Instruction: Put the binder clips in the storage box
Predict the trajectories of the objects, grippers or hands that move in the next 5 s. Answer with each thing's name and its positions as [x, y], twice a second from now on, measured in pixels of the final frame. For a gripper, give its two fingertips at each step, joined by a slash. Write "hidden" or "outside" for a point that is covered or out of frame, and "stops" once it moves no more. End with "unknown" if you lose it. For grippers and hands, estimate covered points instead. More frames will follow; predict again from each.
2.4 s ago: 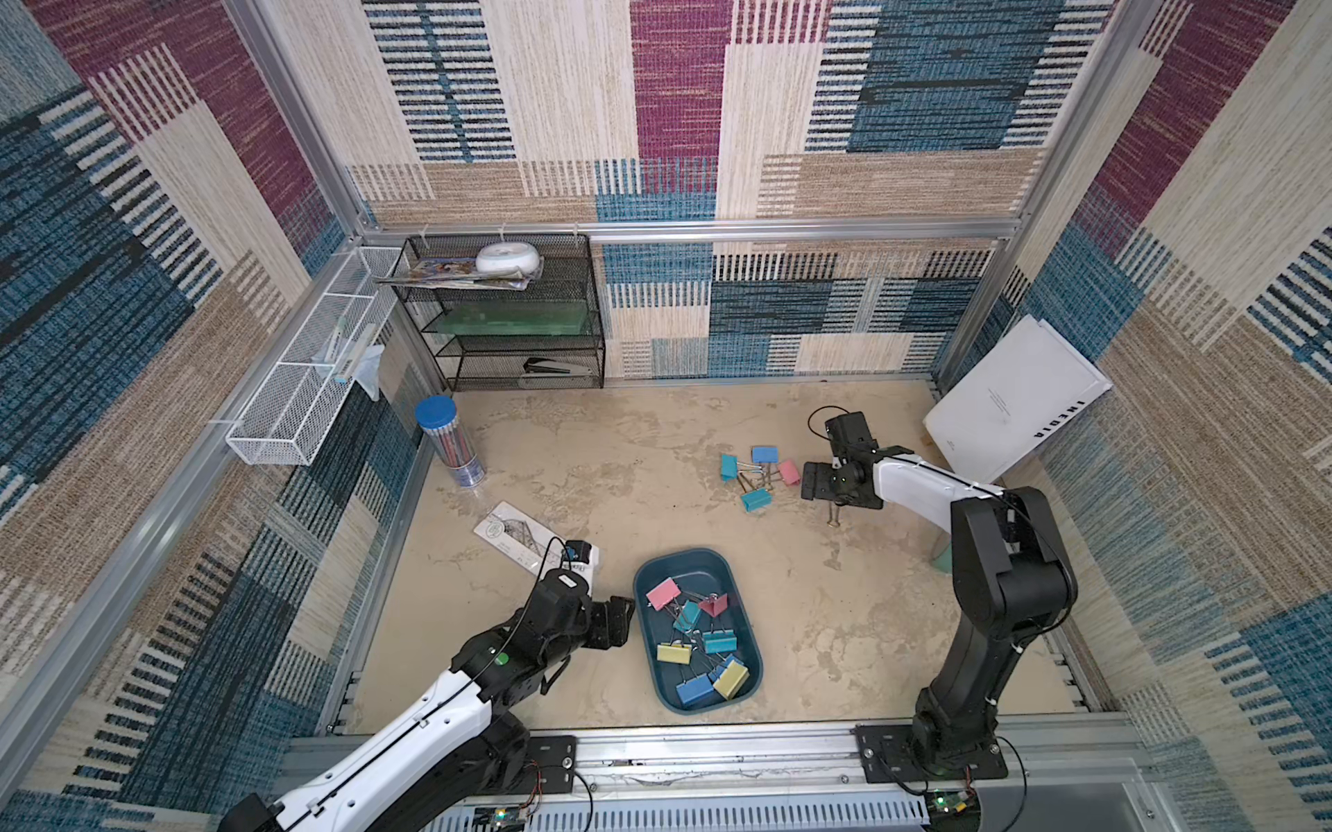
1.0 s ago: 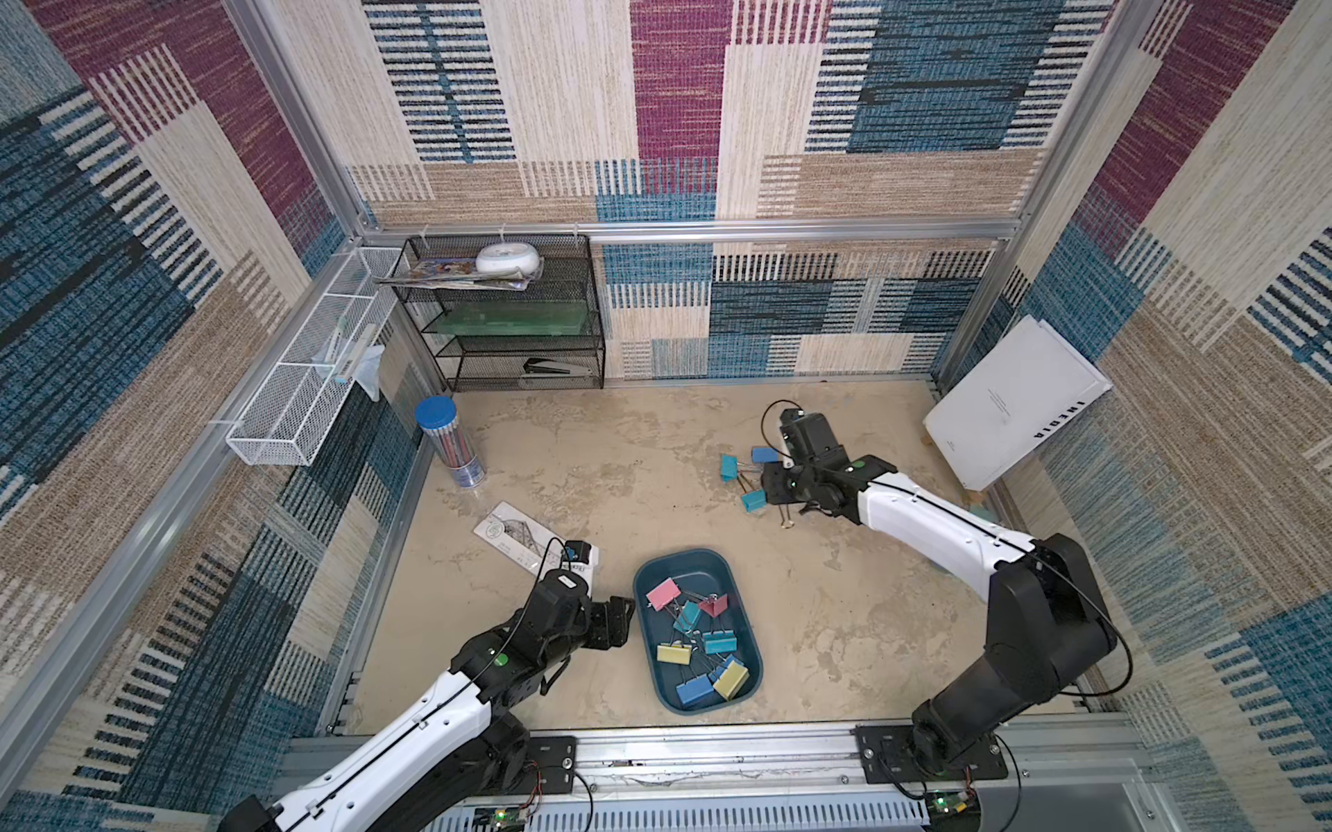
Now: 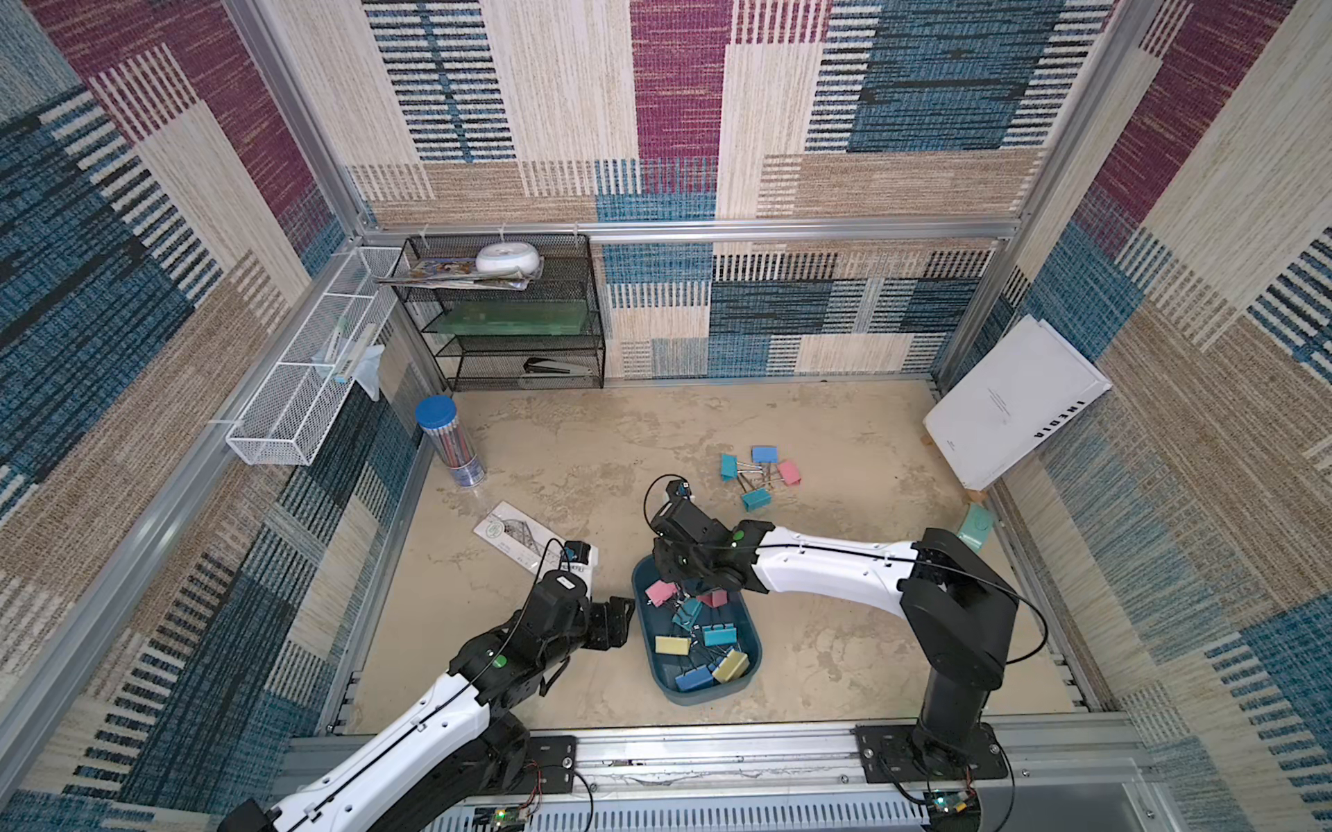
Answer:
pink binder clip: [785, 474] [785, 474] [785, 474] hidden [785, 475] [791, 485] [808, 503] [816, 509] [817, 508] [802, 509] [785, 510]
blue binder clip: [764, 458] [764, 458] [764, 458] [764, 458] [764, 458] hidden [782, 487] [785, 487] [785, 487] hidden hidden
robot's right gripper: [657, 557]/[683, 552] [664, 587]/[690, 580] [660, 572]/[703, 562] [791, 485]/[799, 487] [770, 459]/[771, 459] [768, 472]/[770, 473] [813, 508]/[815, 508] [803, 504]/[845, 507] [802, 500]/[839, 502] [816, 490]/[841, 492] [706, 539]/[727, 524]

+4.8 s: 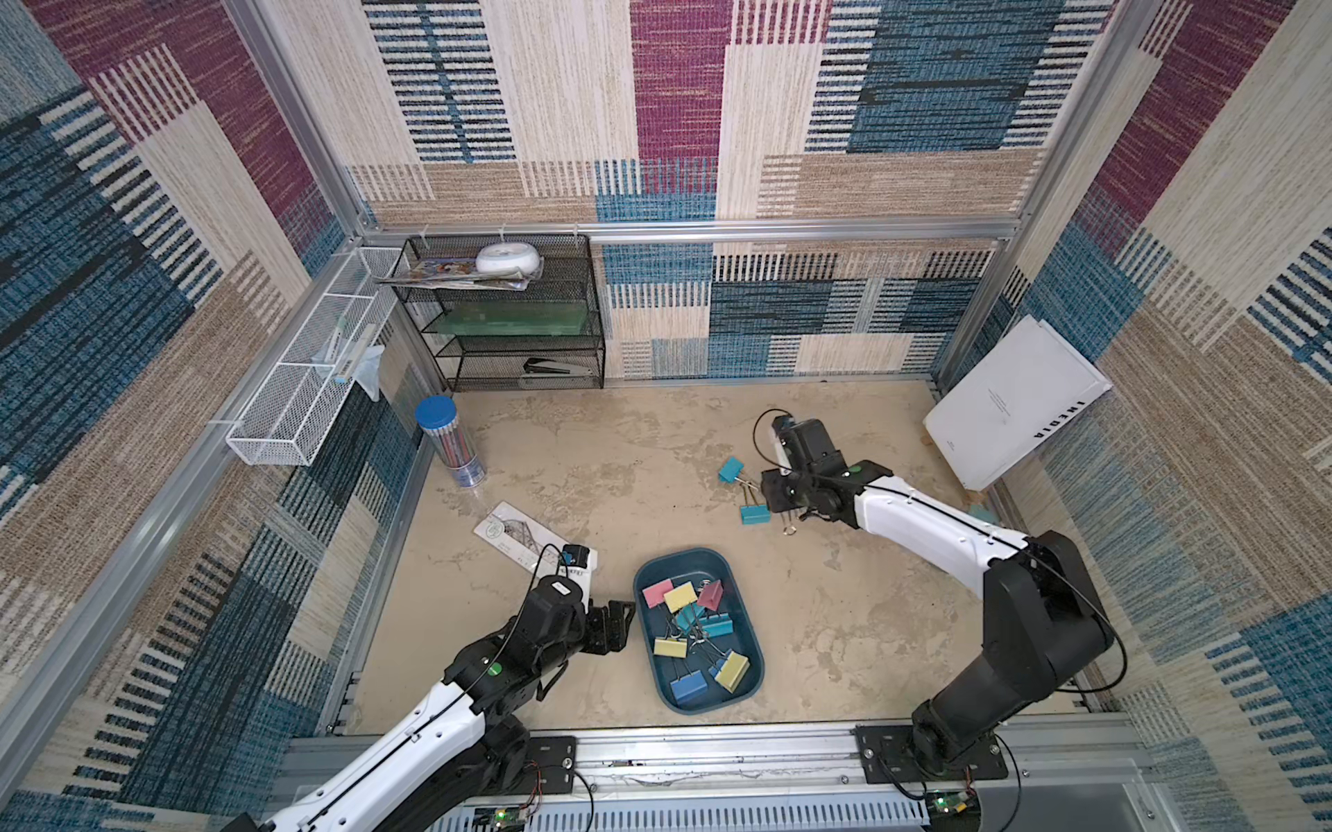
pink binder clip: [785, 510] hidden hidden [664, 618] stops
robot's right gripper: [763, 488]/[788, 483] [679, 594]/[695, 572] [656, 622]/[670, 597] [659, 613]/[682, 571] [769, 478]/[790, 475] [768, 478]/[807, 470] [767, 476]/[799, 468] [778, 475]/[800, 471] [763, 461]/[787, 459] [685, 546]/[711, 542] [692, 563]/[718, 559]

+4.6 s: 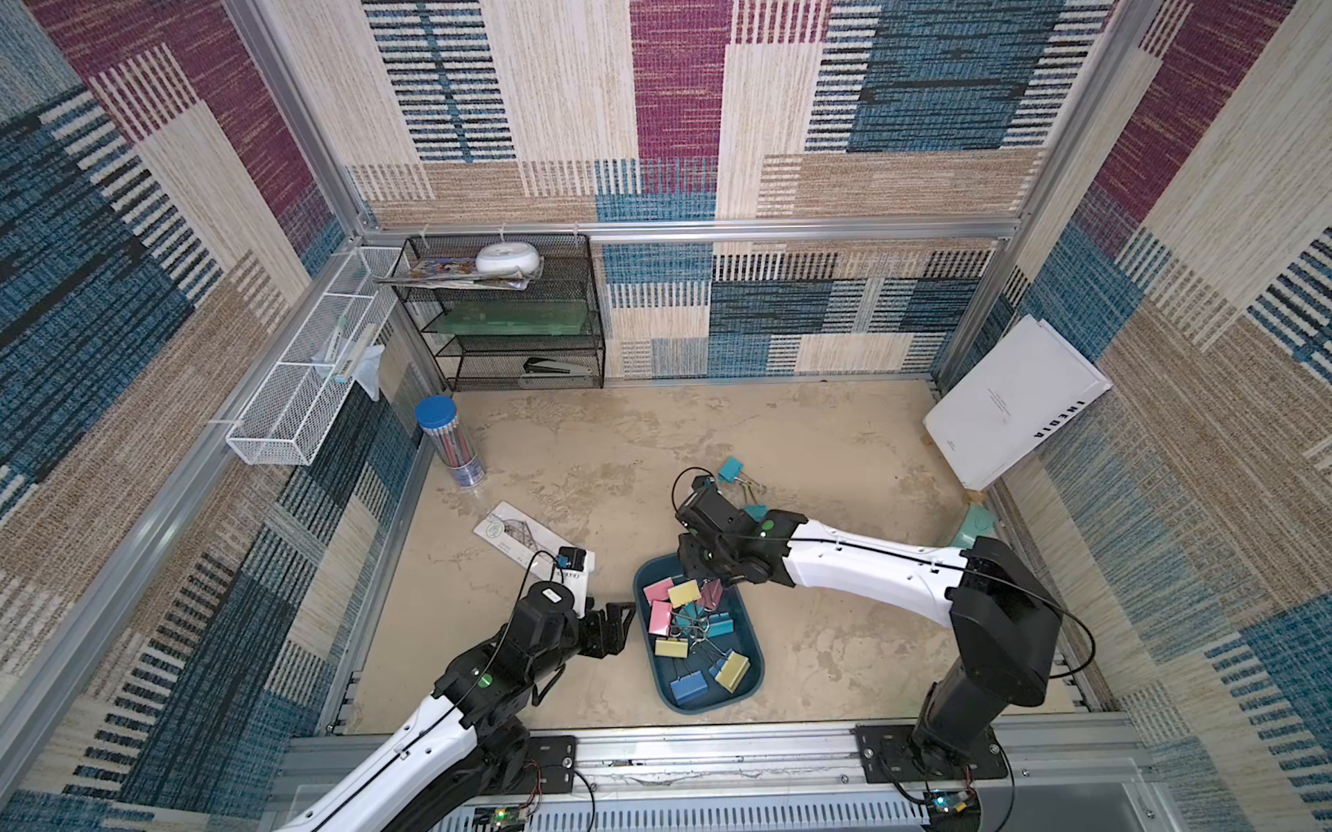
robot's right gripper: [682, 553]/[709, 549] [690, 562]/[717, 559] [681, 554]/[719, 548] [721, 511]/[761, 510] [726, 457]/[763, 448] [719, 477]/[749, 452] [719, 478]/[745, 451] [721, 471]/[735, 458] [719, 441]/[735, 425] [658, 592]/[669, 566] [658, 642]/[671, 614]

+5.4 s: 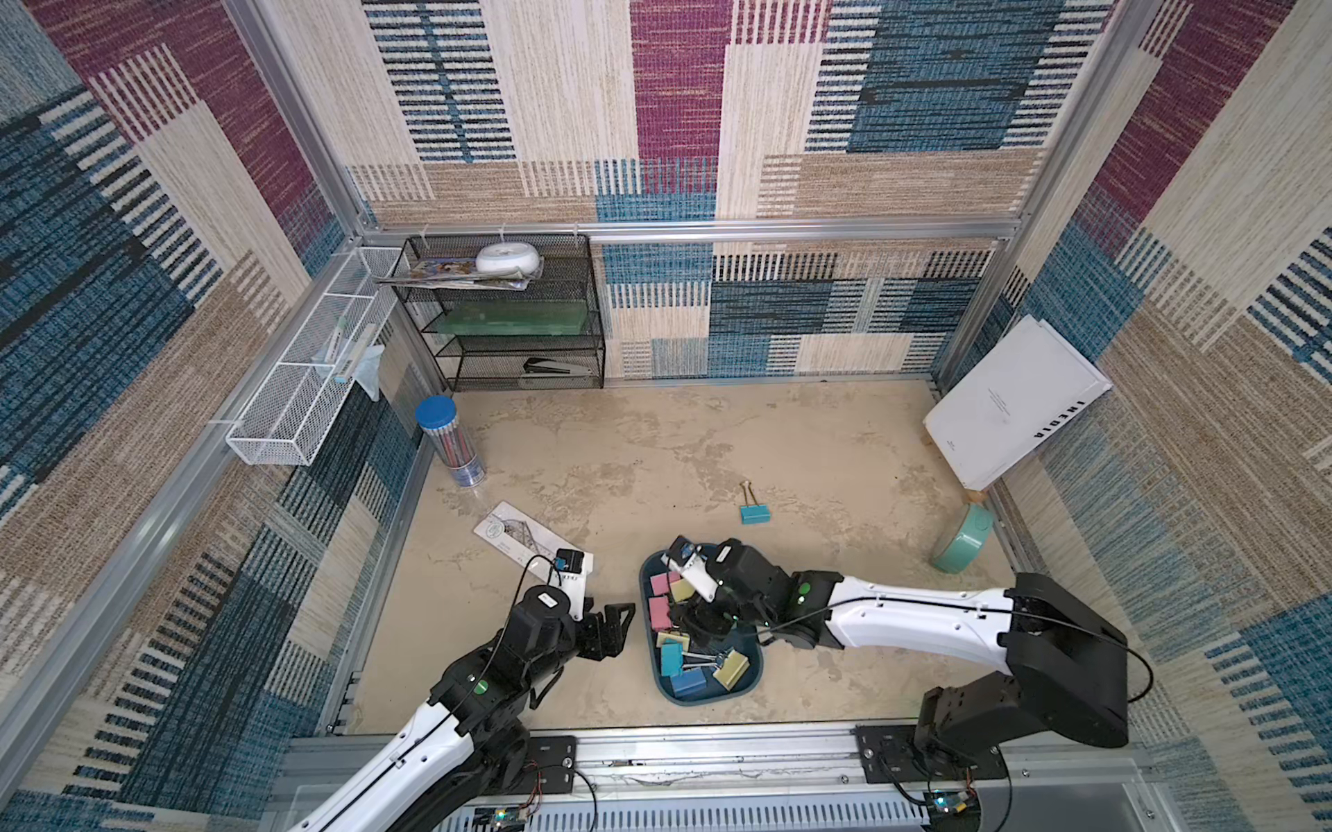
teal binder clip: [753, 510] hidden hidden hidden hidden hidden hidden [724, 636] stops
robot's left gripper: [594, 601]/[634, 608] [594, 601]/[634, 608] [594, 601]/[634, 608] [594, 601]/[634, 608] [594, 601]/[634, 608] [594, 600]/[634, 607] [594, 601]/[634, 608] [581, 577]/[626, 580] [509, 534]/[568, 521] [475, 536]/[530, 521] [489, 505]/[542, 496]
robot's right gripper: [671, 613]/[700, 572] [730, 505]/[775, 492] [736, 514]/[775, 503] [745, 511]/[769, 506] [733, 504]/[759, 498] [696, 629]/[722, 616] [696, 639]/[741, 617] [749, 519]/[808, 504] [851, 491]/[911, 496] [884, 498]/[943, 509] [877, 482]/[933, 489]

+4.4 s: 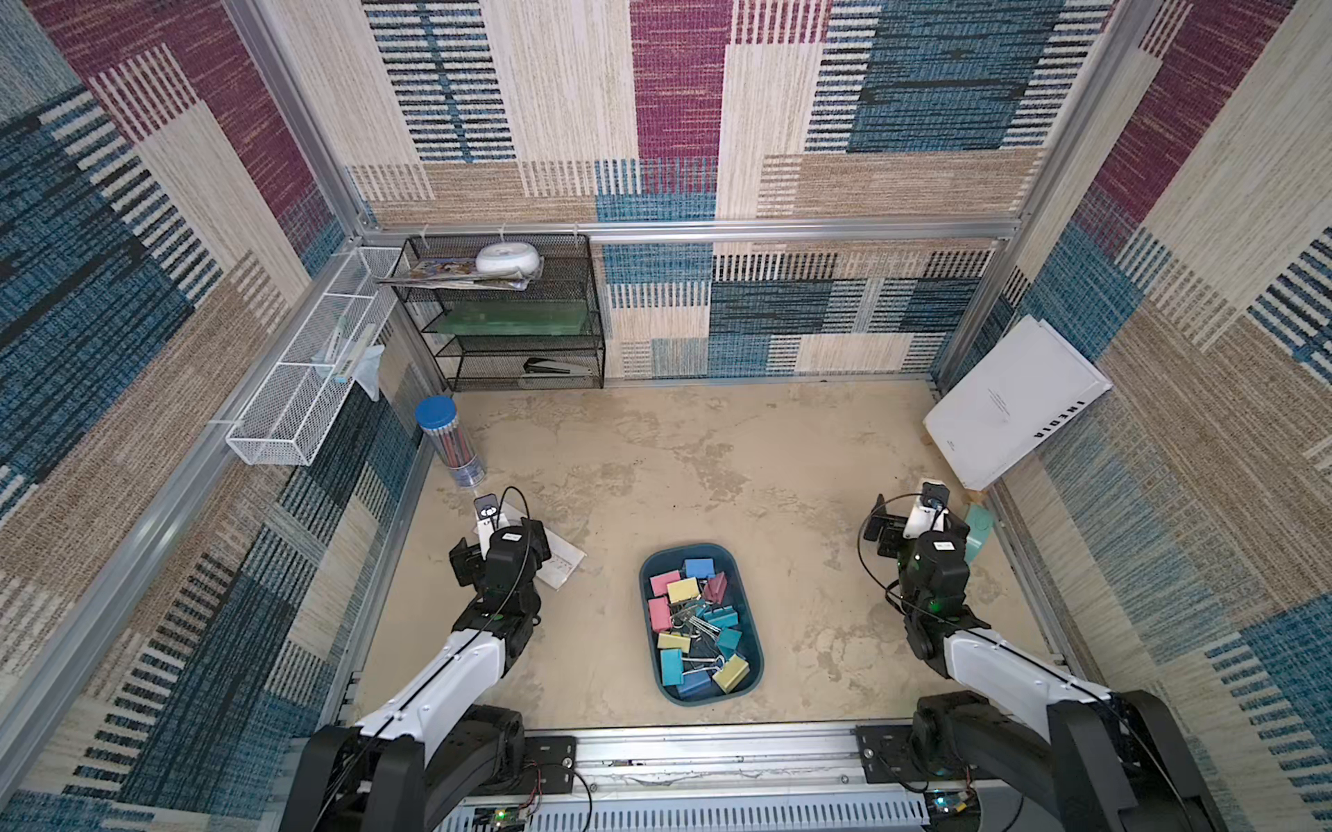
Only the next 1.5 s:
robot's left gripper: [467, 539]/[524, 520] [485, 523]/[538, 513] [495, 505]/[547, 498] [495, 505]/[547, 498]

